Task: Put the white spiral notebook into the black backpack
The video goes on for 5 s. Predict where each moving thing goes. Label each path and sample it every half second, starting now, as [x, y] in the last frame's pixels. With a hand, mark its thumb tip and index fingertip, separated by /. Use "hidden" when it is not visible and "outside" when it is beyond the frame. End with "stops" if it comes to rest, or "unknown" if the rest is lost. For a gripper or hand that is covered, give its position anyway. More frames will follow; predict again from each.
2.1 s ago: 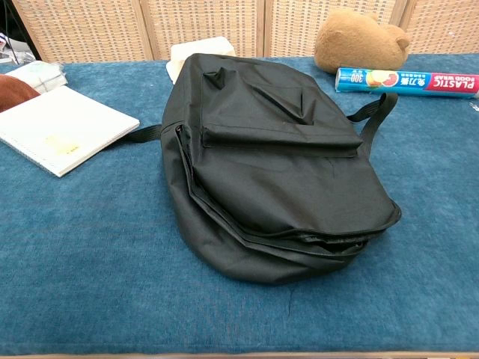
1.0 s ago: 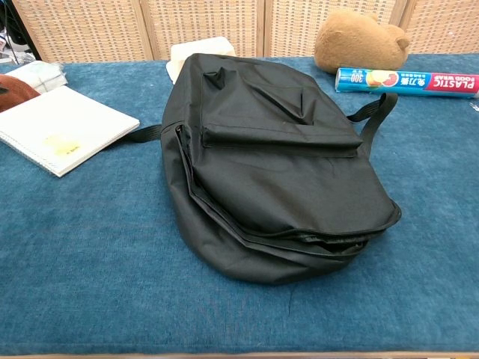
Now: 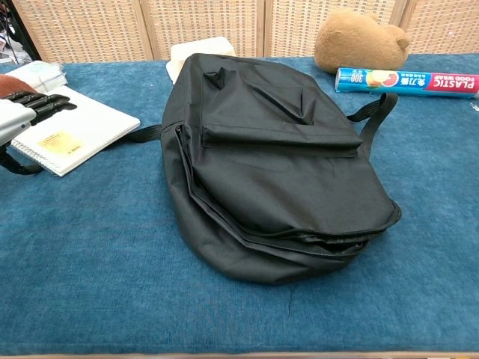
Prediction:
white spiral notebook: [61, 128] [68, 119] [61, 114] [46, 106] [41, 75] [46, 36] [51, 13] [39, 4] [31, 6] stops
black backpack: [268, 169] [268, 169] [268, 169] [268, 169] [268, 169] [268, 169] [268, 169] [268, 169] [268, 169] [268, 169] [273, 179]
left robot hand: [42, 168]/[69, 99] [52, 150]/[76, 103] [42, 137]/[66, 96] [35, 120]/[46, 97] [11, 70]/[26, 54] outside outside outside outside outside outside
right robot hand: outside outside outside outside outside [478, 224]/[458, 140] [415, 248]/[331, 154] [315, 260]/[249, 175] [312, 245]/[254, 173] [323, 225]/[290, 185] [336, 200]/[314, 180]

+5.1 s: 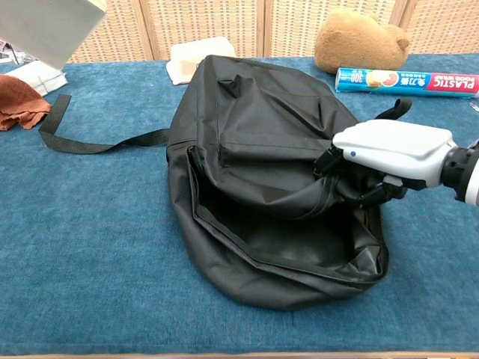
white spiral notebook: [31, 7] [52, 2] [116, 2] [123, 35] [166, 80] [285, 138] [279, 219] [241, 272] [230, 266] [214, 244] [196, 236]
black backpack: [275, 182] [278, 181] [284, 170] [284, 170] [284, 171] [285, 171] [286, 169] [286, 170] [287, 168] stops
left robot hand: outside outside outside outside outside [159, 24]/[217, 23] [222, 117]/[264, 113] [229, 194]/[264, 190] [213, 193]/[245, 187] [161, 178]/[197, 172] [117, 193]/[185, 144]
right robot hand: [338, 194]/[318, 178] [326, 120]/[308, 112] [328, 56]/[316, 46] [326, 55]/[315, 46] [325, 56]/[315, 48] [328, 54]/[317, 46] [333, 47]/[321, 41] [331, 46]/[317, 43] [329, 39]/[316, 36] [331, 35]/[318, 31] [329, 37]/[316, 31]

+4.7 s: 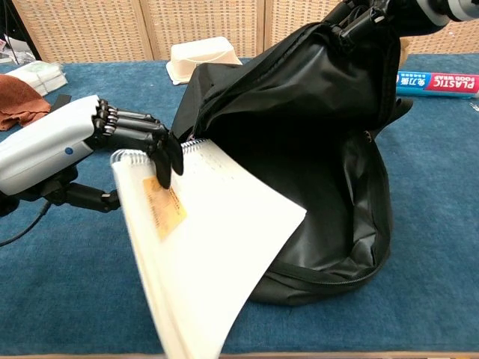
white spiral notebook: [204, 238] [192, 236] [199, 242] [239, 238] [263, 209] [270, 174] [271, 154] [274, 160] [275, 164] [273, 166] hidden
black backpack: [287, 166] [287, 166] [287, 166] [287, 165] [288, 165] [285, 160] [282, 158] [283, 156] [282, 156] [279, 166] [276, 174]
left robot hand: [141, 179]/[180, 169] [101, 202]/[189, 128] [117, 219]/[183, 132] [165, 224]/[198, 164] [200, 199]/[225, 154] [215, 171]/[236, 134] [220, 166]/[243, 119] [216, 188]/[259, 103] [175, 162]/[212, 48] [89, 94]/[111, 6] [24, 63]/[31, 0]
right robot hand: [331, 36]/[317, 31] [328, 37]/[314, 31] [324, 36]/[311, 31] [321, 34]/[307, 29] [323, 34]/[309, 28] [324, 37]/[309, 31] [326, 36]/[311, 29] [330, 32]/[316, 22] [330, 35]/[316, 25] [318, 84]/[284, 47] [315, 190]/[261, 115]

